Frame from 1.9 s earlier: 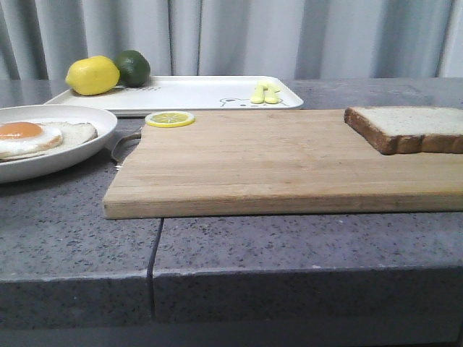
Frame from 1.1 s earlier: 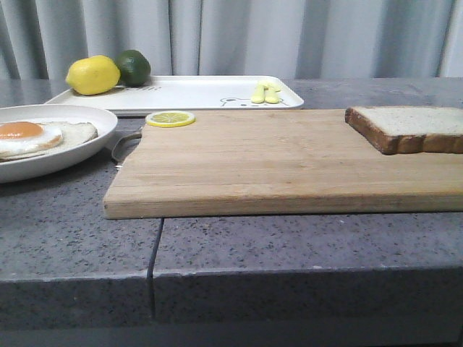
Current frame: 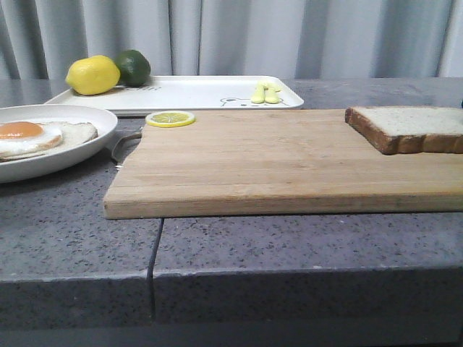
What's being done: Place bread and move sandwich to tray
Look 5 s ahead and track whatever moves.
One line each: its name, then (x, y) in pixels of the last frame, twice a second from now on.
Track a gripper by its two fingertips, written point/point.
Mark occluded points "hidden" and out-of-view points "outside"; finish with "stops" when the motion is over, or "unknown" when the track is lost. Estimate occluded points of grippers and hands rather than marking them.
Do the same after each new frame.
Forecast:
bread slice with brown crust: (412, 129) (411, 127) (410, 124) (391, 39) (276, 16) (122, 25) (58, 61) (33, 89) (30, 97) (35, 108) (39, 111)
robot's right gripper: outside outside outside outside outside outside (88, 29)/(96, 39) (79, 64)/(86, 73) (82, 74)/(90, 83) (78, 89)/(91, 103) (68, 79)/(98, 113)

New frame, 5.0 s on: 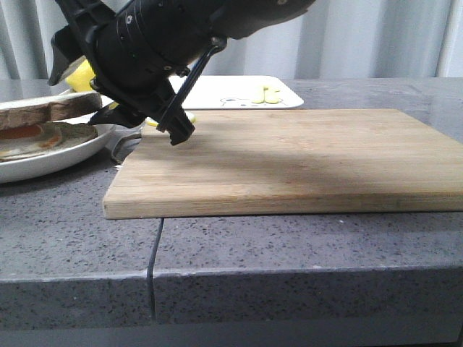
robot's right gripper: (68, 79)/(98, 113) (65, 52)/(97, 88) outside/(138, 24) outside outside outside outside outside stops

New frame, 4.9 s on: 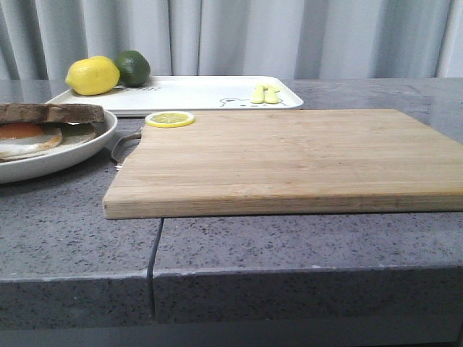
bread slice with brown crust: (43, 114) (43, 114) (43, 114) (43, 114) (41, 114) (45, 110) (70, 18) (112, 7) (140, 16) (159, 38) (178, 61)
round white plate: (39, 144) (39, 144) (39, 144) (39, 144) (37, 144) (41, 139) (67, 49) (105, 33) (133, 39) (154, 60) (175, 82)
fried egg: (23, 138) (23, 138) (23, 138) (23, 138) (21, 138) (25, 132) (54, 38) (105, 23) (137, 30) (157, 53) (178, 75)
pale bread slice: (41, 143) (41, 143) (41, 143) (41, 143) (38, 143) (43, 141) (67, 48) (109, 30) (138, 36) (159, 58) (180, 80)
robot's left gripper: outside outside outside outside outside outside outside outside (125, 32)/(126, 31) (148, 58)/(149, 57) (153, 74)/(154, 73)

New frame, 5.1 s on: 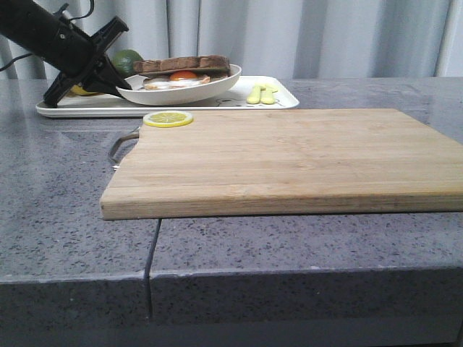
robot's left gripper: (154, 74)/(154, 73) (154, 74)/(155, 73) (154, 71)/(157, 68) (150, 71)/(162, 57) (145, 61)/(159, 45) (129, 16)/(146, 2) outside outside outside stops

